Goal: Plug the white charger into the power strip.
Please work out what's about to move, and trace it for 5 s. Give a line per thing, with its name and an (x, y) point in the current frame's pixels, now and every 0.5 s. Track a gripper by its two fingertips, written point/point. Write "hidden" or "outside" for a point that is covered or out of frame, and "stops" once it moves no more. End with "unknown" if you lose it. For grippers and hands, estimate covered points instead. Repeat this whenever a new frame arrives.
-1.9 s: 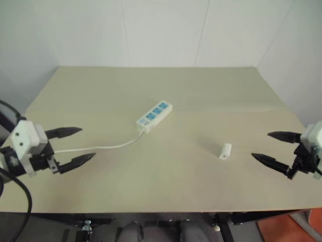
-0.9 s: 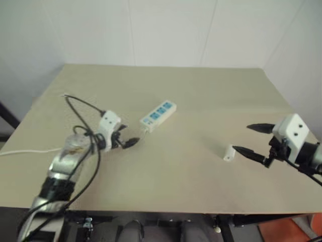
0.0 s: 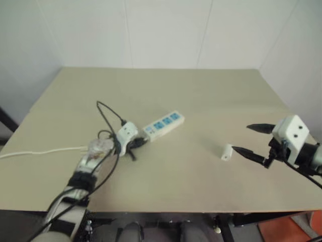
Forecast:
white power strip with blue sockets: (164, 126) (166, 165) (166, 170) (165, 170) (165, 169) (165, 168) (166, 161) (167, 164) (171, 166) (174, 165) (175, 165)
left gripper: (144, 138)/(147, 141) (137, 163)/(138, 170) (140, 149)/(141, 170) (152, 156)/(151, 179) (152, 157)/(152, 179) (150, 156)/(150, 178) (153, 153)/(155, 173) (151, 154)/(155, 174) (155, 156)/(158, 176) (157, 156)/(161, 175) (158, 155)/(162, 174)
right gripper: (246, 127)/(231, 146) (245, 125)/(231, 145) (244, 127)/(230, 147) (243, 127)/(229, 148) (240, 127)/(227, 148) (238, 126)/(225, 148) (236, 127)/(224, 149) (235, 129)/(225, 151) (232, 137)/(241, 161) (227, 147)/(244, 159) (220, 154)/(241, 160)

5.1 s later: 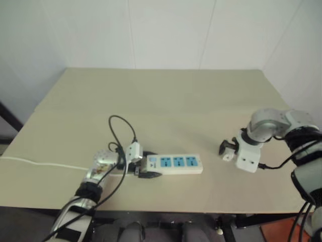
white charger: (229, 153) (230, 153) (216, 144) (186, 140) (164, 146) (165, 154) (166, 154) (167, 157) (168, 158) (167, 158) (165, 159)
left gripper: (158, 155)/(163, 174) (156, 155)/(161, 174) (157, 155)/(162, 174) (158, 155)/(162, 174) (159, 155)/(163, 174) (159, 155)/(163, 174) (159, 155)/(163, 175) (159, 156)/(163, 176) (160, 157)/(164, 177) (159, 158)/(163, 178) (156, 158)/(158, 182)
right gripper: (219, 155)/(240, 161) (224, 156)/(234, 157) (210, 142)/(217, 148) (181, 135)/(181, 142) (160, 139)/(156, 147) (161, 148)/(157, 156) (162, 147)/(158, 155) (163, 150)/(160, 159) (164, 152)/(161, 161) (165, 152)/(162, 162) (167, 150)/(165, 169)

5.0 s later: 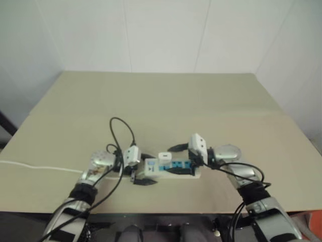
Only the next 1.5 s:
left gripper: (156, 158)/(158, 182) (135, 153)/(137, 177) (114, 147)/(117, 173) (107, 146)/(109, 172)
right gripper: (167, 150)/(165, 169) (192, 144)/(189, 165) (217, 137)/(213, 160) (227, 137)/(223, 160)

